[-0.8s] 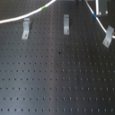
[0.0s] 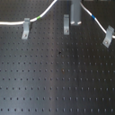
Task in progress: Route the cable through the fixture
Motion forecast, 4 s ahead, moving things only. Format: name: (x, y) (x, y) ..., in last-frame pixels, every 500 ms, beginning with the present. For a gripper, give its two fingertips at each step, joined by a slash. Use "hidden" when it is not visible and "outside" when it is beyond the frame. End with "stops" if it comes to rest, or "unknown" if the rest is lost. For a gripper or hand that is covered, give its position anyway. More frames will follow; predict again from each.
white cable with colored bands: (60, 10) (59, 11) (58, 11) (59, 12) (59, 13) (59, 13) (59, 13) (59, 14) (59, 15)
robot gripper: (78, 3)/(78, 1) (65, 4)/(67, 3) (63, 6)/(65, 5) (62, 7)/(64, 6) (60, 8)/(62, 7) (59, 8)/(62, 8) (58, 9)/(61, 9) (58, 11)/(61, 11) (59, 13)/(61, 12)

